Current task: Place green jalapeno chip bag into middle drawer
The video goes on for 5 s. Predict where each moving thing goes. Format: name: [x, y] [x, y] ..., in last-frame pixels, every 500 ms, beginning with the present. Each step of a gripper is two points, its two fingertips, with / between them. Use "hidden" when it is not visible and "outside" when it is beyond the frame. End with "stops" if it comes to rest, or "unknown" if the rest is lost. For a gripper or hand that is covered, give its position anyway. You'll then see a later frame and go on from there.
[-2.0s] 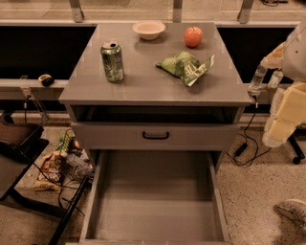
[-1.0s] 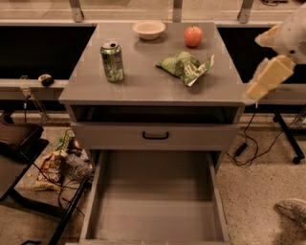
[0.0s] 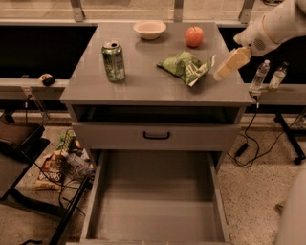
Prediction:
green jalapeno chip bag: [185, 67] [185, 67] [179, 62] [173, 58] [172, 60] [171, 61] [171, 62] [172, 62] [172, 62] [172, 62] [174, 62]
robot gripper with yellow fingers: [217, 77]/[235, 39] [203, 82]/[217, 52] [197, 70]/[204, 52] [195, 58]/[198, 46] [191, 62]/[200, 40] [188, 67]/[201, 34] [183, 70]/[197, 36] [178, 74]/[191, 42] [172, 78]/[185, 48] [170, 77]/[178, 57] [173, 72]/[175, 65]

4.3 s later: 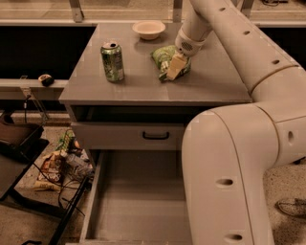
green jalapeno chip bag: [171, 62] [173, 62] [185, 63] [206, 65] [240, 79] [265, 103] [273, 135] [274, 135] [269, 158] [255, 193] [231, 228]
robot gripper with yellow fingers: [170, 78]/[179, 54] [172, 74]/[176, 62] [183, 72]/[186, 65] [203, 70]/[206, 63] [237, 82]/[239, 74] [267, 107]/[267, 97] [284, 142]/[282, 131] [283, 143]/[282, 132] [274, 167]/[273, 155] [256, 201]/[256, 190] [229, 235]/[230, 226]

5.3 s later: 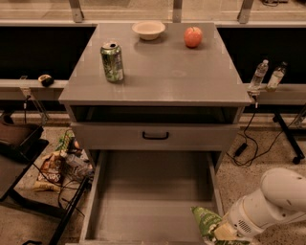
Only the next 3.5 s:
green jalapeno chip bag: [218, 229] [193, 220] [166, 214] [166, 215] [167, 216] [165, 226] stops
robot gripper with yellow fingers: [216, 235]/[218, 226] [191, 225]/[193, 218] [164, 219]/[166, 212] [164, 220]/[166, 213] [163, 221]/[165, 212] [158, 232]/[171, 203] [160, 239]/[177, 195] [171, 243]/[190, 191]

